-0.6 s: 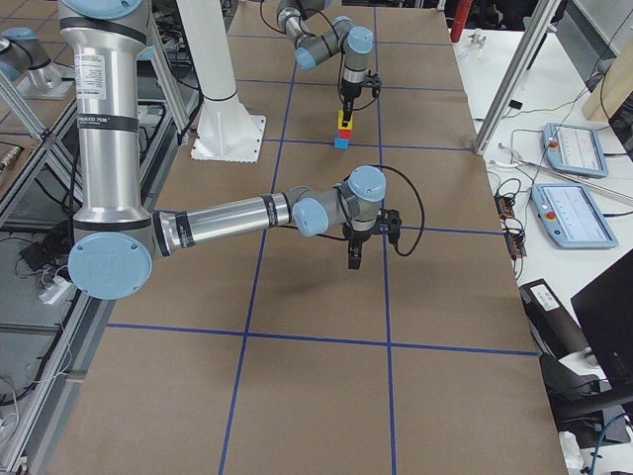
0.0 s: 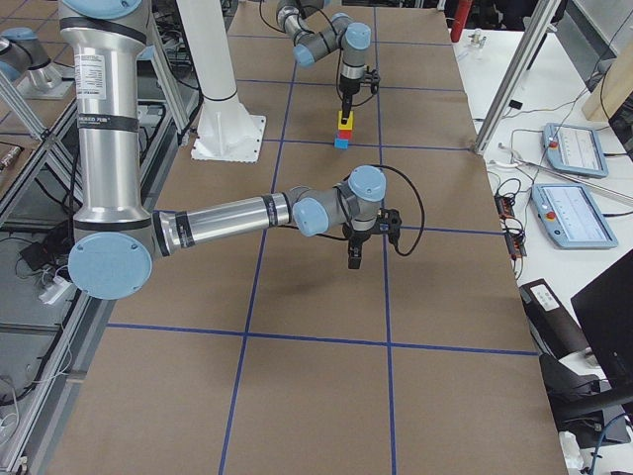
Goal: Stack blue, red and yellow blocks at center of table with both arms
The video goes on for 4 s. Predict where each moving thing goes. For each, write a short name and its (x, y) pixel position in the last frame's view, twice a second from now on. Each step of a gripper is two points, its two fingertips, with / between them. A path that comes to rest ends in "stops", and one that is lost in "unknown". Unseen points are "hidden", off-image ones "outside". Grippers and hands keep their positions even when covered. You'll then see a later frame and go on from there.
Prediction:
robot's left gripper: (345, 109)/(344, 123) (340, 85)/(337, 97) (341, 55)/(336, 65) (358, 15)/(351, 26) outside/(364, 1) outside stops
robot's right gripper: (352, 238)/(352, 265) (352, 238)/(352, 265) (355, 238)/(355, 266) (362, 240)/(362, 270) (353, 247)/(352, 279) (365, 244)/(366, 275) (367, 245)/(368, 276) (364, 251)/(367, 283) (362, 258)/(363, 290)

